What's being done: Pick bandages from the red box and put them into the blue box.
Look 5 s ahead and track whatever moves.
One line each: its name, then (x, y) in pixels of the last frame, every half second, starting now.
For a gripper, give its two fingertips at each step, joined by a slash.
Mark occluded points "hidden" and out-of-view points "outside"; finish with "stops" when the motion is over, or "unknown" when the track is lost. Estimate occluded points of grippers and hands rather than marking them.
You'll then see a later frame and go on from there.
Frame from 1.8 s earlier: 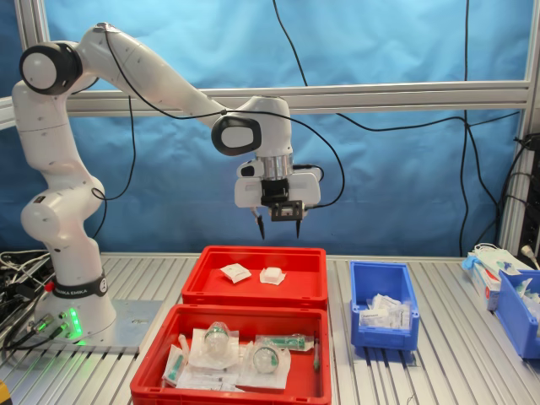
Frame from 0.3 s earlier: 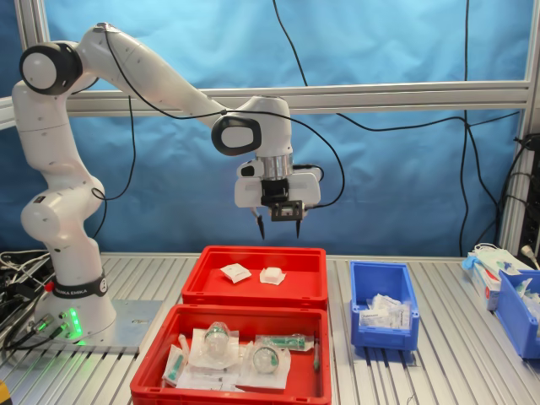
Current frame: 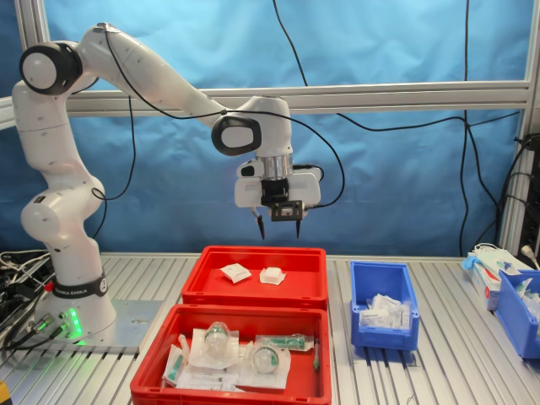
gripper: (264, 234)/(297, 233) (264, 234)/(297, 233) (264, 234)/(297, 233) (264, 234)/(297, 232) (265, 234)/(297, 232) (266, 252)/(296, 252) (266, 269)/(295, 270) (265, 278)/(292, 279) (261, 277)/(288, 277) stops

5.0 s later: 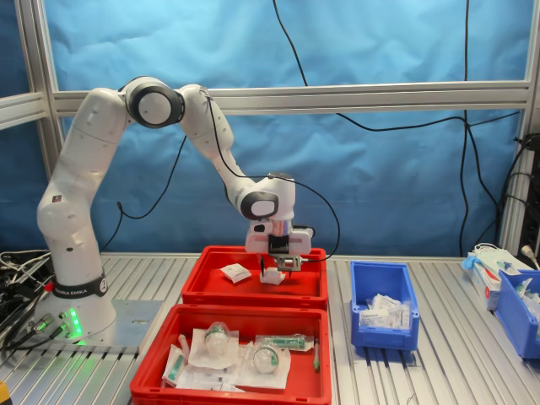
white bandage packet: (273, 276) (270, 275) (269, 275) (271, 275) (274, 277) (279, 276) (289, 268) (303, 256) (322, 242) (338, 235) (361, 237)
gripper: (263, 274)/(289, 275) (260, 273)/(286, 274) (260, 271)/(284, 271) (262, 273)/(286, 273) (270, 275)/(284, 275) (278, 273)/(282, 273) (287, 264)/(291, 264) (301, 249)/(304, 249) (319, 240)/(322, 240) (338, 230)/(341, 230) (359, 231)/(363, 231)

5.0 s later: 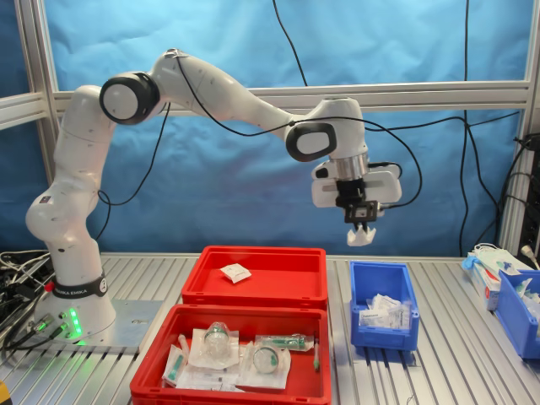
white bandage packet: (361, 237) (370, 248) (378, 259) (384, 269) (385, 279) (381, 297) (373, 316) stops
gripper: (359, 231)/(363, 231) (375, 245)/(379, 244) (379, 258)/(383, 258) (382, 259)/(386, 258) (384, 260)/(387, 260) (382, 261)/(390, 261) (375, 261)/(396, 260) (369, 261)/(403, 260) (369, 245)/(402, 242) (364, 219)/(395, 214) (334, 216)/(365, 212)

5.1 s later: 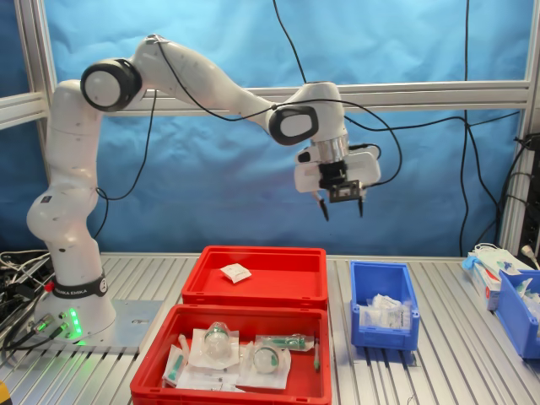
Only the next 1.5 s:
gripper: (328, 217)/(360, 212) (301, 218)/(333, 215) (281, 228)/(312, 228) (273, 232)/(306, 231)

